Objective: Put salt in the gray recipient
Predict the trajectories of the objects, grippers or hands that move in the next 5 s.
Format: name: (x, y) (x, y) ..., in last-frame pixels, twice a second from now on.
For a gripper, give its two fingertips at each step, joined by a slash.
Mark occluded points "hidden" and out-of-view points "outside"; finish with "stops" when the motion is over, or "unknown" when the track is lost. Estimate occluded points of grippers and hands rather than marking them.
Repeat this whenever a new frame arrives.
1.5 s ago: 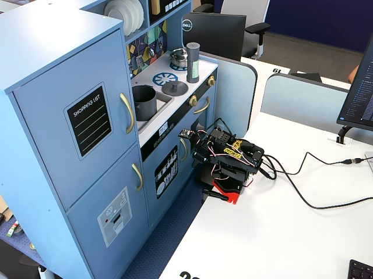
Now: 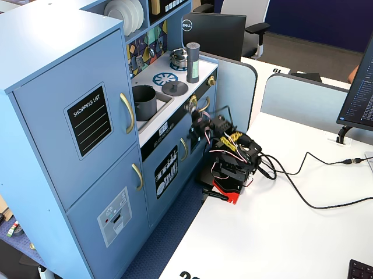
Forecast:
gray salt shaker with green label: (193, 63) (193, 63) (193, 63) (193, 63) (192, 62) (185, 62) (163, 66) (149, 71) (139, 76) (137, 79) (135, 76)
black robot gripper: (190, 151)/(193, 153) (187, 119)/(195, 121) (183, 87)/(197, 88) (180, 65)/(198, 66) (177, 60)/(196, 61) (174, 57)/(187, 59) (156, 56)/(168, 62) (144, 60)/(150, 69) (135, 68)/(134, 80) (133, 70)/(130, 83) (131, 66)/(128, 80)

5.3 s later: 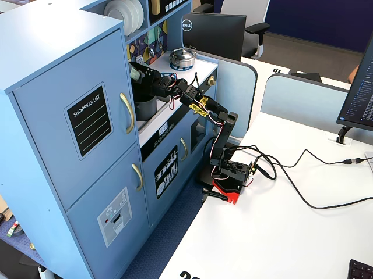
gray salt shaker with green label: (134, 73) (133, 74) (140, 71) (178, 52) (191, 59) (193, 61) (194, 62) stops
black robot gripper: (129, 63)/(127, 77) (129, 63)/(127, 78) (135, 60)/(136, 73) (170, 44)/(183, 49) (180, 56)/(194, 56) (182, 58)/(196, 58) (183, 58)/(197, 60) (182, 62)/(198, 63) (189, 96)/(198, 98) (194, 126)/(197, 129) (192, 142)/(195, 145)

